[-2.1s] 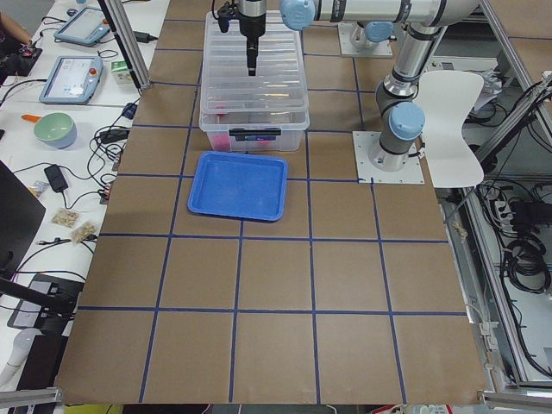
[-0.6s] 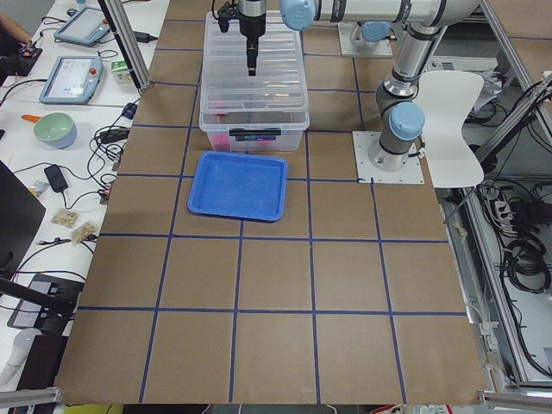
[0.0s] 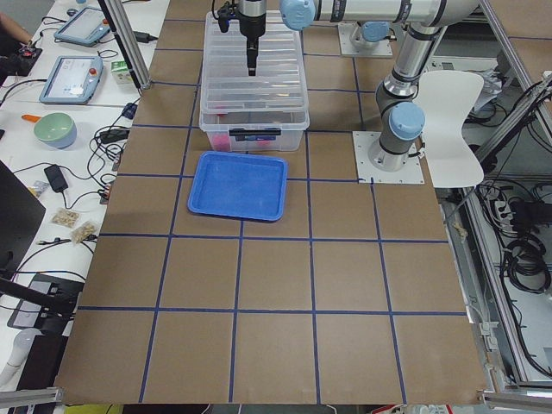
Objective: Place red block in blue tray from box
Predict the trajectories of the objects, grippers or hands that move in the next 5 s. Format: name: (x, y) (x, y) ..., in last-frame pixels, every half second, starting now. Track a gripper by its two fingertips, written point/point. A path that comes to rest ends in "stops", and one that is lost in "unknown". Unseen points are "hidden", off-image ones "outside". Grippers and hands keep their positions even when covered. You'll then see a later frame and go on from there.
clear plastic box lid: (254, 60) (254, 60) (254, 59) (254, 54) (254, 51) (254, 48) (254, 45) (254, 42) (254, 40) stops
robot's right gripper: (252, 15)/(255, 5) (251, 17)/(254, 7) (250, 16)/(253, 7) (249, 13)/(252, 4) (247, 9)/outside (248, 6)/outside (249, 3)/outside (250, 0)/outside outside stops

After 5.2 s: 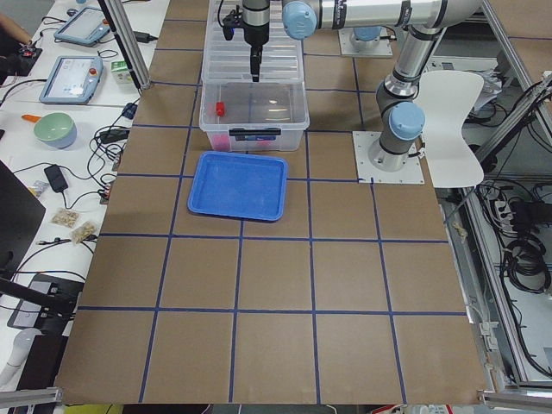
robot's left gripper: (256, 81)/(259, 64) (256, 81)/(260, 64) (257, 98)/(262, 81) (261, 118)/(265, 100) (263, 122)/(265, 105) (261, 123)/(264, 106) (256, 127)/(260, 110) (255, 130)/(258, 114) (256, 134)/(259, 118) stops

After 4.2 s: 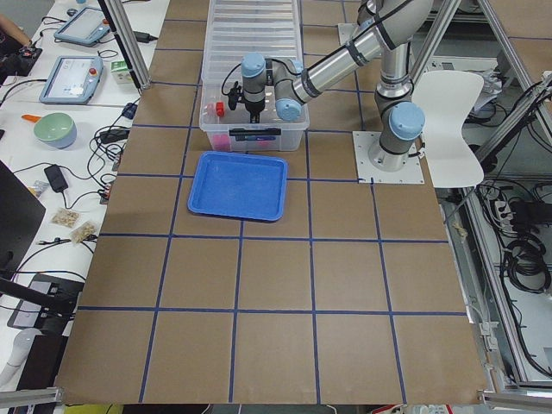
red block: hidden hidden hidden hidden (246, 102) (244, 113) (242, 126) (240, 146) (239, 171) (238, 180) (239, 181)
robot's left gripper: (256, 134)/(259, 117) (259, 134)/(261, 118) (259, 134)/(260, 123) (254, 128)/(255, 122) (249, 111)/(250, 105) (246, 102)/(246, 95) (242, 121)/(243, 113) (244, 162)/(245, 153) (240, 181)/(241, 173) (237, 183)/(240, 169) (234, 162)/(239, 140)

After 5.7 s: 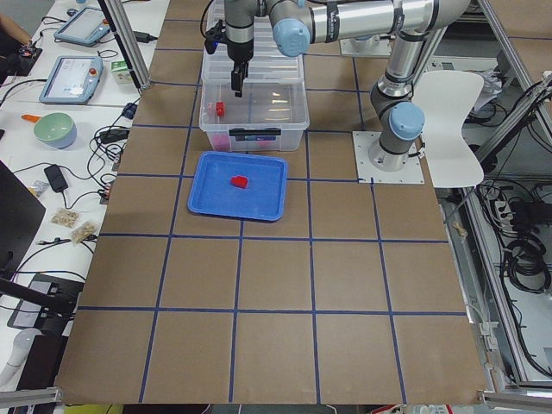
clear plastic box lid: (254, 35) (254, 35) (254, 37) (254, 41) (254, 45) (254, 49) (254, 53) (254, 57) (254, 59) stops
robot's left gripper: (239, 94)/(245, 76) (249, 74)/(253, 58) (249, 73)/(252, 56) (251, 73)/(253, 56) stops
robot's right gripper: outside outside outside outside (257, 0)/outside (256, 5)/outside (255, 8)/outside (254, 11)/(256, 1) stops

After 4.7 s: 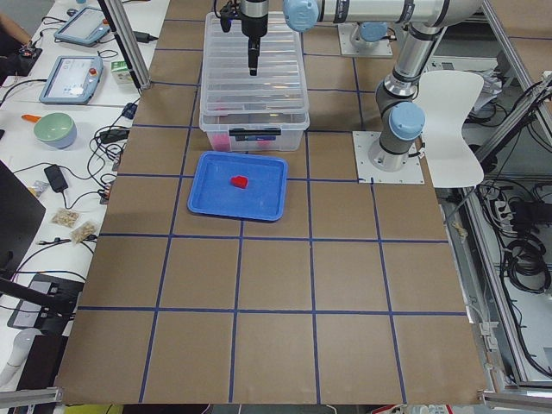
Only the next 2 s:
robot's right gripper: (253, 16)/(256, 6) (252, 9)/outside outside outside outside

